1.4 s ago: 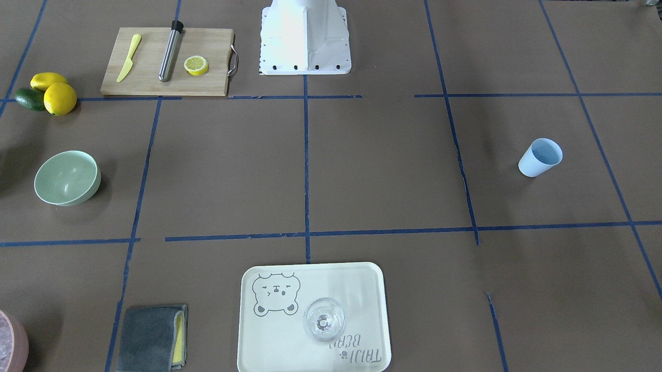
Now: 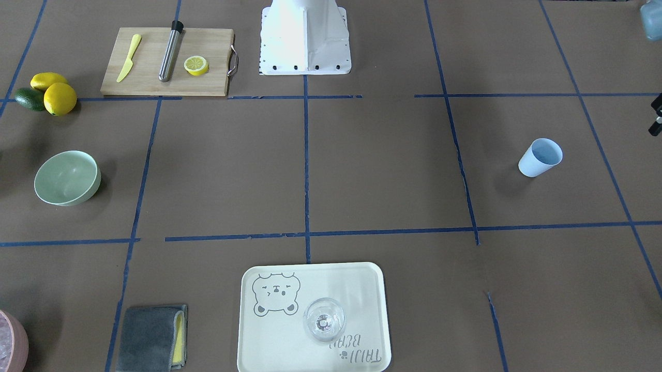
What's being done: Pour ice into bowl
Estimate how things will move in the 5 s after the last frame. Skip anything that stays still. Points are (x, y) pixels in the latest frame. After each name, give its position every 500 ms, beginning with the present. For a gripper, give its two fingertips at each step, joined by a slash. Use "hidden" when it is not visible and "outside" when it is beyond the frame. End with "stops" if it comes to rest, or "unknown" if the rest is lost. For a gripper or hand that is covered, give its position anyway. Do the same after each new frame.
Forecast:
pale green bowl: (67, 178) (67, 178) (67, 178) (75, 175) (93, 168) (111, 161) (173, 152) (255, 140) (310, 129) (338, 126) (353, 127)
robot's left gripper: outside/(658, 134) outside/(623, 113) (651, 111)/(610, 104) (640, 112)/(600, 105) (587, 121)/(552, 115) (561, 121)/(527, 118) (558, 127)/(525, 128) (557, 141)/(525, 144) (555, 147)/(523, 149) (559, 158)/(528, 160) (568, 164)/(536, 167)
robot's right gripper: outside (43, 183)/(8, 186) (55, 181)/(23, 184) (60, 181)/(44, 183) (58, 176)/(57, 176) (86, 164)/(85, 165) (187, 152)/(185, 152) (264, 135)/(262, 135) (301, 129)/(299, 129) (329, 134)/(327, 134) (335, 129)/(334, 129)

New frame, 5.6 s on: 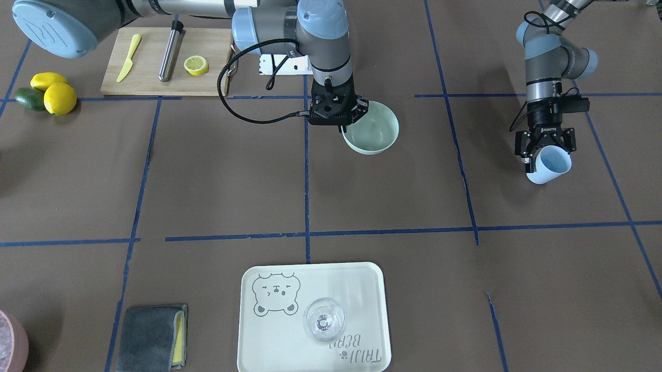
pale green bowl: (370, 128) (374, 136) (378, 144) (382, 151) stops
light blue cup: (549, 164) (555, 166) (560, 168) (562, 168) (539, 161) (516, 153) (472, 132) (439, 132) (424, 134) (428, 137) (430, 137)
clear ice cubes: hidden hidden hidden hidden hidden (512, 155) (471, 134) hidden hidden hidden hidden
robot's left gripper: (563, 170)/(532, 173) (563, 178)/(536, 180) (580, 186)/(550, 186) (578, 184)/(547, 183) (570, 179)/(539, 177) (537, 170)/(504, 169) (489, 148)/(457, 148) (457, 141)/(427, 146) (440, 143)/(416, 151) (439, 144)/(424, 154) (437, 144)/(430, 154)
robot's right gripper: (345, 130)/(343, 130) (353, 137)/(351, 137) (358, 146)/(356, 146) (372, 145)/(351, 146) (343, 136)/(307, 139) (283, 136)/(247, 140) (259, 139)/(223, 143) stops

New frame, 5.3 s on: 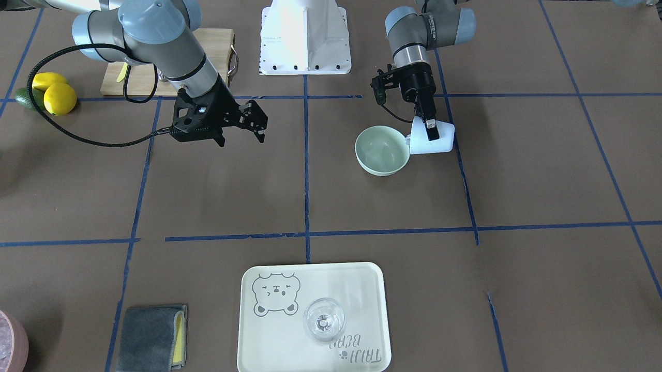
light blue cup: (431, 136) (432, 136) (430, 133) (429, 129) (442, 119) (456, 108) (488, 113) (524, 121) (559, 129) (563, 134) (564, 138)
robot's left gripper: (436, 143)/(433, 152) (435, 141)/(436, 151) (435, 141)/(436, 151) (430, 138)/(428, 146) (423, 121)/(414, 124) (462, 121)/(441, 122) (525, 130)/(495, 129) (568, 141)/(532, 140) (576, 145)/(540, 143) (577, 150)/(543, 147) (583, 157)/(551, 154)
robot's right gripper: (262, 140)/(225, 144) (263, 139)/(227, 143) (265, 138)/(228, 143) (266, 138)/(229, 142) (275, 136)/(239, 140) (287, 133)/(251, 137) (332, 132)/(296, 135) (366, 134)/(330, 136) (380, 152)/(345, 151) (375, 152)/(350, 150) (367, 148)/(366, 148)

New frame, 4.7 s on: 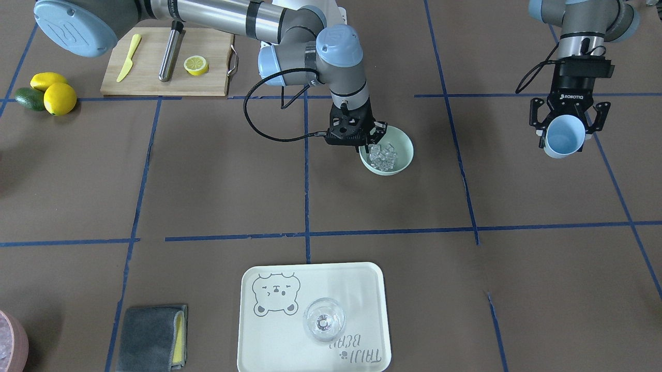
pale green bowl: (386, 150) (364, 152) (343, 154) (311, 155) (266, 155) (246, 155) (237, 154) (238, 154) (214, 151) (169, 146) (115, 152)
light blue cup: (564, 136) (565, 140) (565, 144) (559, 147) (543, 151) (535, 151) (530, 151) stops
clear ice cubes: (383, 156) (362, 158) (341, 160) (311, 161) (267, 160) (248, 160) (239, 160) (240, 159) (217, 156) (175, 150) (124, 155)
robot's left gripper: (579, 152)/(544, 149) (589, 160)/(558, 157) (592, 161)/(564, 160) (570, 156)/(546, 155) (551, 162)/(527, 162) (546, 163)/(521, 163) (544, 158)/(512, 155) (548, 153)/(516, 149) (559, 149)/(525, 144) (596, 152)/(555, 146) (654, 166)/(602, 158)
robot's right gripper: (368, 150)/(360, 150) (369, 149)/(368, 149) (342, 156)/(341, 156) (281, 159)/(279, 159) (240, 160)/(238, 160) (216, 158)/(214, 158) (213, 158)/(212, 158) (214, 158)/(212, 158) (207, 157)/(206, 157) (158, 147)/(157, 147) (95, 157)/(94, 157)

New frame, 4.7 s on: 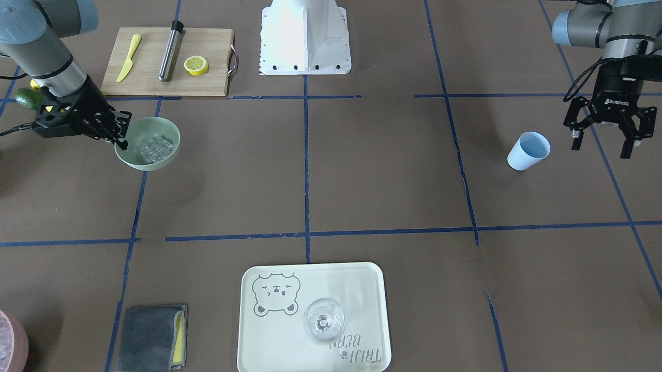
pale green bowl: (148, 144) (85, 160) (72, 164) (68, 166) stops
clear ice cubes: (155, 148) (96, 162) (83, 167) (78, 170) stops
robot's left gripper: (622, 158)/(576, 151) outside/(613, 161) outside/(618, 164) outside/(635, 175) outside outside outside outside stops
robot's right gripper: (130, 148)/(128, 148) (65, 164)/(63, 164) (43, 169)/(25, 169) (13, 164)/outside outside outside outside outside outside outside outside

